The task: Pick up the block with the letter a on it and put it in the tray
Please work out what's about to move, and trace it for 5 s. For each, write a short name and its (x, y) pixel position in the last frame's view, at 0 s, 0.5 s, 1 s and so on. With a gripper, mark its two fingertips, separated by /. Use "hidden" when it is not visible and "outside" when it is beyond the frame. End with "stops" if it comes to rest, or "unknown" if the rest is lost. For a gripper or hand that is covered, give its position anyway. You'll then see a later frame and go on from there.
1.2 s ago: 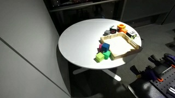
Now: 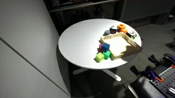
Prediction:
black robot gripper: outside (161, 13)/(167, 12) (155, 13)/(163, 12) (151, 15)/(159, 14) (150, 16)/(159, 15) (147, 18)/(156, 17) (142, 22)/(150, 20) (136, 25)/(145, 23) (133, 28)/(141, 26) (131, 30)/(139, 28) (128, 32)/(136, 30)

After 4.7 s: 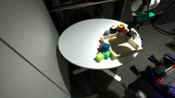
black letter A block: (131, 35) (131, 35) (132, 35) (131, 35) (129, 32) (125, 31) (123, 33) (121, 38) (121, 40) stops
black robot gripper: (130, 31)/(138, 29) (127, 32)/(135, 31) (128, 33)/(133, 32) (129, 32)/(132, 31) (128, 28)/(131, 28) (124, 28)/(127, 27) (122, 28)/(128, 27) (124, 30)/(130, 28) (128, 31)/(134, 27) (132, 31)/(138, 27) (133, 30)/(139, 26)

